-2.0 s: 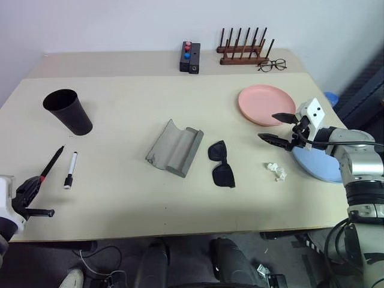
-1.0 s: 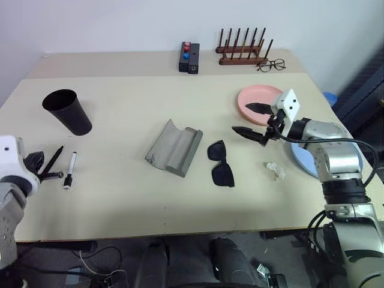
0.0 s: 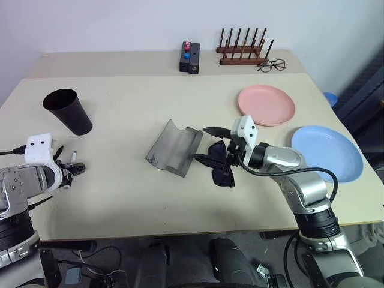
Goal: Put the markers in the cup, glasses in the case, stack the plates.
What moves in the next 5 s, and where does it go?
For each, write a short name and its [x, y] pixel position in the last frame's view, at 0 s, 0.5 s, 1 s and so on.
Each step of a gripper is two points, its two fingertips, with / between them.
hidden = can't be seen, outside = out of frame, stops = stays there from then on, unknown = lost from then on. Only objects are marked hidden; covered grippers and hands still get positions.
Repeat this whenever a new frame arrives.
white marker with black cap: [71, 170] [71, 170] [76, 125] [32, 38] [35, 60] [46, 85] hidden hidden hidden hidden hidden
black marker with red cap: [47, 169] [47, 169] [47, 169] [47, 169] hidden [47, 169] [46, 169] [44, 170] [43, 171] [42, 171] [51, 160]
left gripper: [84, 169]/[78, 164] [74, 171]/[71, 167] [79, 130]/[75, 127] [37, 40]/[33, 41] [39, 59]/[35, 61] [49, 85]/[44, 86] [45, 96]/[31, 96] [41, 107]/[18, 107] [47, 139]/[22, 139] [53, 167]/[45, 164] [56, 157]/[51, 155]
right gripper: [191, 155]/[203, 129] [190, 156]/[203, 131] [179, 167]/[187, 136] [149, 140]/[163, 109] [142, 142]/[157, 113] [143, 142]/[158, 113] [146, 142]/[161, 114] [149, 143]/[164, 115] [151, 144]/[167, 116] [155, 145]/[170, 119] [158, 153]/[171, 125]

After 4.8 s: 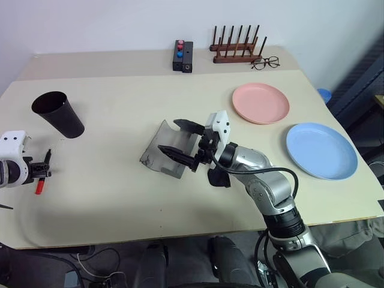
black marker with red cap: [44, 172] [63, 142] [47, 96] [43, 71] [48, 76] hidden hidden hidden hidden hidden hidden
gray glasses case: [175, 149] [175, 149] [175, 149] [175, 149] [175, 149] [175, 149] [175, 149] [175, 149] [176, 149] [187, 143] [172, 148]
left gripper: [49, 168]/[44, 166] [67, 142]/[63, 139] [50, 94]/[46, 94] [45, 68]/[41, 70] [50, 72]/[46, 74] [57, 74]/[43, 77] [102, 78]/[80, 75] [162, 120]/[142, 112] [192, 158]/[174, 151] [194, 164]/[190, 161] [165, 173]/[162, 169]
right gripper: [158, 146]/[173, 121] [158, 162]/[167, 130] [151, 146]/[164, 116] [147, 136]/[162, 108] [147, 136]/[163, 109] [147, 136]/[163, 110] [154, 138]/[169, 111] [165, 144]/[179, 117] [177, 161]/[188, 132] [191, 170]/[199, 142] [215, 179]/[220, 149]

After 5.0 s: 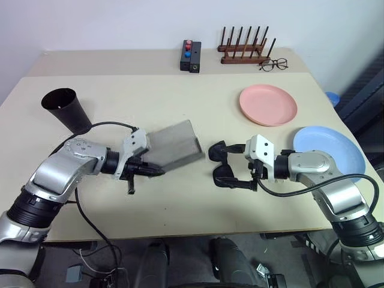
gray glasses case: [172, 148] [170, 160] [163, 152] [163, 152] [163, 152] [163, 152] [163, 152] [163, 152] [163, 152] [160, 155] [159, 156]
black sunglasses: [221, 164] [221, 164] [221, 164] [221, 164] [221, 164] [220, 164] [223, 155] [196, 132] [152, 142] [157, 156] [158, 159]
left gripper: [165, 173]/[162, 169] [155, 179]/[153, 174] [152, 171]/[152, 158] [156, 192]/[156, 175] [157, 199]/[155, 182] [158, 198]/[154, 181] [154, 193]/[150, 177] [132, 179]/[125, 167] [125, 176]/[118, 164] [129, 175]/[121, 162] [129, 177]/[121, 164]
right gripper: [215, 179]/[220, 149] [215, 178]/[220, 149] [224, 170]/[233, 142] [221, 170]/[234, 154] [216, 166]/[230, 158] [218, 163]/[225, 160] [220, 155]/[223, 153] [193, 133]/[196, 130] [151, 143]/[153, 139] [156, 158]/[157, 154] [155, 154]/[156, 142]

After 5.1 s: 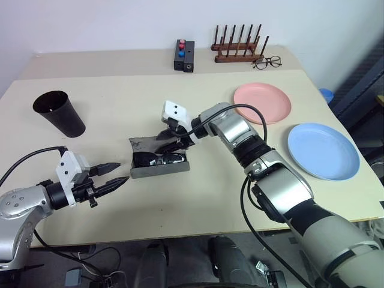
gray glasses case: [159, 156] [159, 156] [160, 159] [162, 162] stops
pink plate: [266, 105] [266, 105] [266, 105] [266, 105] [266, 105] [266, 105] [266, 105] [271, 100] [292, 107] [315, 135] [329, 152]
left gripper: [129, 177]/[121, 164] [115, 146]/[113, 143] [133, 149]/[131, 146] [151, 152]/[149, 149] [162, 159]/[160, 156] [168, 160]/[166, 157] [173, 157]/[171, 155] [175, 153]/[173, 151] [180, 153]/[178, 151] [187, 156]/[185, 153] [192, 156]/[190, 153]
right gripper: [155, 152]/[156, 139] [172, 143]/[175, 127] [174, 149]/[177, 133] [175, 155]/[178, 138] [178, 156]/[181, 138] [234, 129]/[243, 116] [251, 122]/[258, 112] [257, 119]/[261, 113] [275, 128]/[279, 121] [290, 152]/[294, 141] [286, 170]/[291, 157]

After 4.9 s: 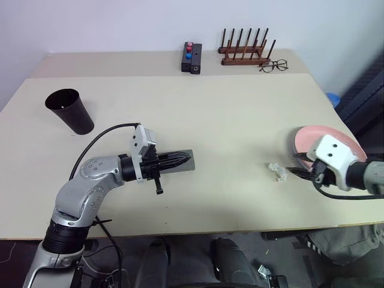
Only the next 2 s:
crumpled white tissue: [277, 172] [279, 171] [285, 147] [308, 147] hidden
left gripper: [191, 157]/[190, 154] [194, 153]/[192, 150] [189, 152]/[187, 149] [173, 152]/[172, 149] [129, 156]/[127, 153]
right gripper: [287, 169]/[293, 155] [280, 174]/[286, 164] [287, 150]/[291, 146] [311, 151]/[315, 146] [277, 142]/[285, 132]

